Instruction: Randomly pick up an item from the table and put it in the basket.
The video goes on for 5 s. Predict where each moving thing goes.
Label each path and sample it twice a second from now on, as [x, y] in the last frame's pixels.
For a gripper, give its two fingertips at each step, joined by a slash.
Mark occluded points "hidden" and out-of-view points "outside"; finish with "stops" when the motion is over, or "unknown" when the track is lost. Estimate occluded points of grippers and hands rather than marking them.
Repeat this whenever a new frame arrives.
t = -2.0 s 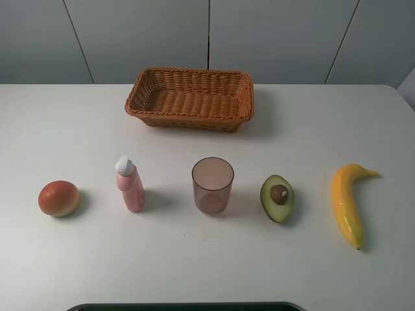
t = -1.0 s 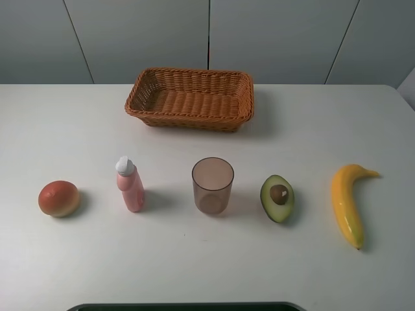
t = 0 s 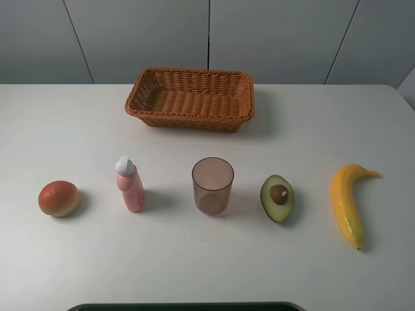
yellow banana: [348, 201] [348, 201] [348, 201] [348, 201] [348, 201] [348, 201] [348, 201] [345, 178] [323, 93] [299, 12] [211, 44]
black robot gripper: outside outside [367, 117]/[414, 122] [346, 161]/[397, 167] [328, 196]/[379, 200] [322, 206]/[369, 208] [326, 209]/[362, 210] [327, 186]/[355, 184] [308, 101]/[336, 97] [286, 20]/[314, 15] [202, 62]/[221, 58]

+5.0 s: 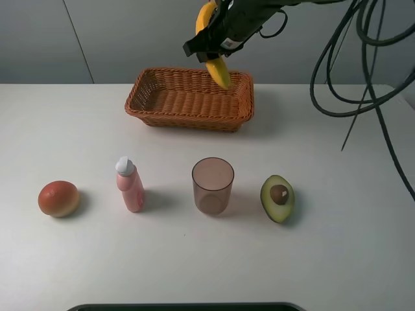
yellow banana: [211, 44] [204, 79] [198, 88] [186, 102] stops
black robot gripper: [202, 62]/[221, 58] [195, 96]/[213, 92] [193, 98]/[217, 90] [188, 98]/[225, 84] [202, 56]/[241, 40] outside outside outside outside outside outside

